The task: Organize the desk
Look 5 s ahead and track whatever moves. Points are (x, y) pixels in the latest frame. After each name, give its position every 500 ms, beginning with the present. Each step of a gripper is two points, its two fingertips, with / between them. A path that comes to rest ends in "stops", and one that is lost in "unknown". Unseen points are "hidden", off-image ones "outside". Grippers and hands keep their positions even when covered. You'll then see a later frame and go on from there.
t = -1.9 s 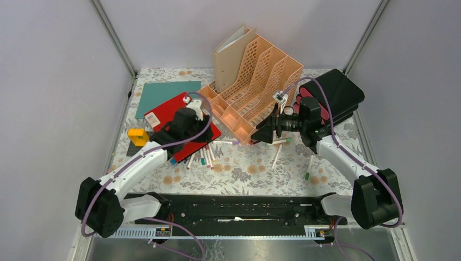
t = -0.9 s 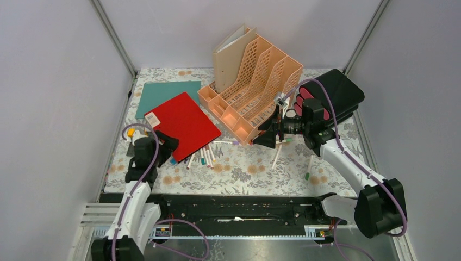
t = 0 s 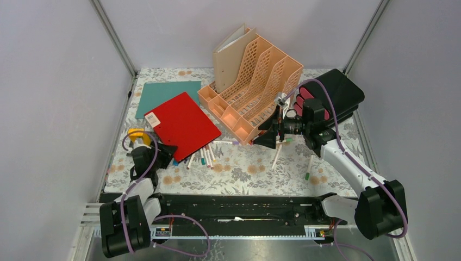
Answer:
red binder: (183, 126) (183, 124) (185, 122) (184, 116) (190, 109) (198, 105) (205, 105) (216, 106) (233, 106) (240, 114) (239, 119)
robot's left gripper: (173, 154)/(176, 146) (172, 148)/(174, 145) (171, 140)/(172, 137) (168, 132)/(169, 129) (166, 125)/(166, 122) (170, 121)/(170, 119) (175, 121)/(175, 119) (182, 123)/(181, 121) (192, 124)/(190, 122) (208, 122)/(208, 128) (219, 117)/(220, 124)
robot's right gripper: (253, 141)/(258, 128) (253, 141)/(258, 128) (254, 141)/(257, 128) (254, 142)/(257, 129) (252, 141)/(255, 129) (241, 127)/(245, 125) (230, 118)/(233, 122) (233, 115)/(233, 115) (253, 120)/(253, 120) (261, 126)/(261, 126) (261, 129)/(261, 129)

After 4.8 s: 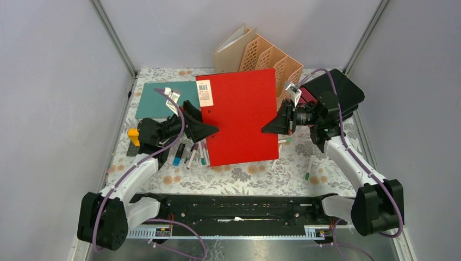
red binder: (240, 118) (238, 122) (230, 119) (215, 100) (214, 74) (226, 53) (235, 44) (241, 48) (242, 56) (243, 61) (244, 63)
robot's left gripper: (218, 118)/(219, 127) (220, 121)/(220, 123) (214, 127)/(215, 129) (199, 110)/(201, 112) (199, 85)/(202, 86) (212, 63)/(216, 65) (222, 53)/(225, 55) (229, 57)/(232, 59) (231, 66)/(234, 68) (231, 69)/(234, 71) (233, 71)/(236, 72)
robot's right gripper: (261, 129)/(261, 129) (261, 129)/(261, 129) (267, 128)/(267, 115) (275, 118)/(282, 106) stops

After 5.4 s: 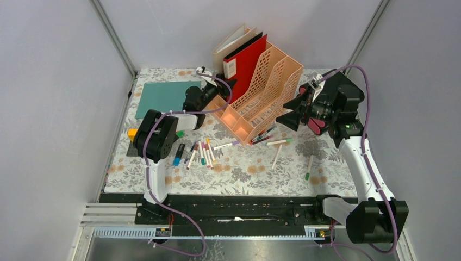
teal folder: (169, 99) (169, 99) (169, 99) (169, 99) (169, 99) (168, 99) (168, 99) (166, 99) (161, 102) (158, 107) (156, 111)
robot's left gripper: (229, 73)/(236, 78) (211, 68)/(228, 75) (197, 88)/(215, 89) (187, 105)/(206, 103) (183, 113)/(199, 112) (186, 113)/(198, 114) (186, 111)/(199, 112) (188, 109)/(197, 110) (189, 114)/(189, 114) (185, 126)/(185, 126) (176, 125)/(191, 127)

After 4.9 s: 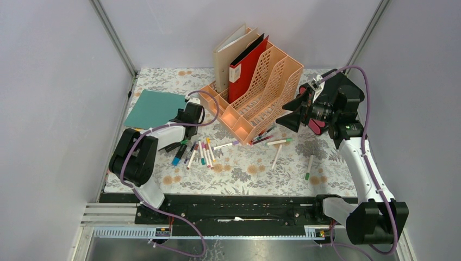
teal folder: (156, 111) (156, 111) (156, 110) (158, 110) (158, 110) (158, 109) (157, 106) (162, 102) (169, 102) (181, 100) (192, 98)
robot's left gripper: (180, 127)/(189, 128) (175, 125)/(193, 127) (178, 127)/(184, 129) (177, 124)/(185, 127) (178, 123)/(184, 125) (179, 124)/(181, 125) (180, 119)/(180, 119) (183, 109)/(183, 109) (187, 103)/(187, 103) (188, 101)/(188, 101) (186, 105)/(186, 105)
robot's right gripper: (276, 119)/(282, 106) (276, 119)/(282, 106) (276, 119)/(282, 107) (276, 119)/(282, 107) (276, 119)/(282, 106) (276, 119)/(282, 106) (276, 119)/(282, 106) (276, 119)/(281, 107) (276, 119)/(281, 107) (275, 121)/(279, 108) (253, 128)/(255, 110)

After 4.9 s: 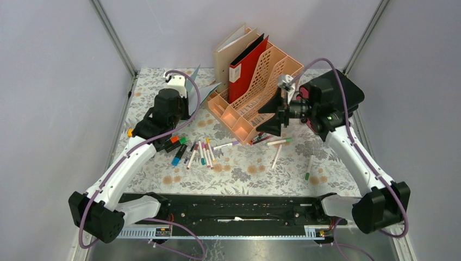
teal folder: (192, 97) (193, 99) (192, 105) (193, 106) (191, 109) (187, 112) (184, 113) (182, 113) (180, 115) (180, 117) (181, 111)
robot's left gripper: (186, 104)/(186, 104) (187, 109)/(187, 109) (189, 115)/(189, 115) (191, 118)/(191, 118) (175, 117)/(193, 117) (163, 111)/(183, 106) (160, 100)/(169, 87) (157, 114)/(159, 95) (169, 132)/(168, 112) (174, 124)/(172, 112) (173, 116)/(173, 114)
robot's right gripper: (256, 128)/(258, 112) (229, 124)/(224, 101) (218, 119)/(210, 101) (206, 114)/(204, 110) (206, 111)/(206, 111) (205, 110)/(205, 110) (206, 105)/(206, 105) (211, 108)/(211, 108) (211, 110)/(211, 110) (211, 115)/(211, 115) (212, 120)/(212, 120)

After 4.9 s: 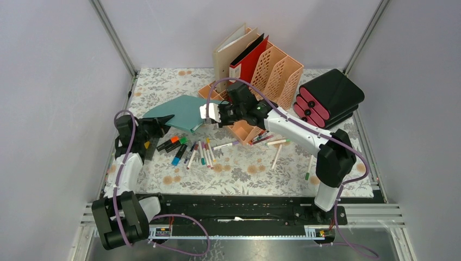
teal folder: (180, 112) (179, 104) (173, 95) (185, 89) (217, 83) (231, 70) (241, 65) (252, 61) (258, 64) (259, 69) (259, 71)
robot's left gripper: (174, 117)/(174, 115) (165, 109)/(164, 108) (162, 102)/(162, 102) (176, 104)/(176, 104) (208, 96)/(209, 97) (221, 80)/(223, 81) (231, 70)/(233, 71) (240, 66)/(242, 68) (247, 72)/(248, 73) (248, 74)/(249, 76) (246, 79)/(248, 80)
robot's right gripper: (212, 119)/(212, 119) (218, 136)/(215, 115) (250, 168)/(244, 143) (271, 164)/(271, 140) (278, 155)/(282, 133) stops

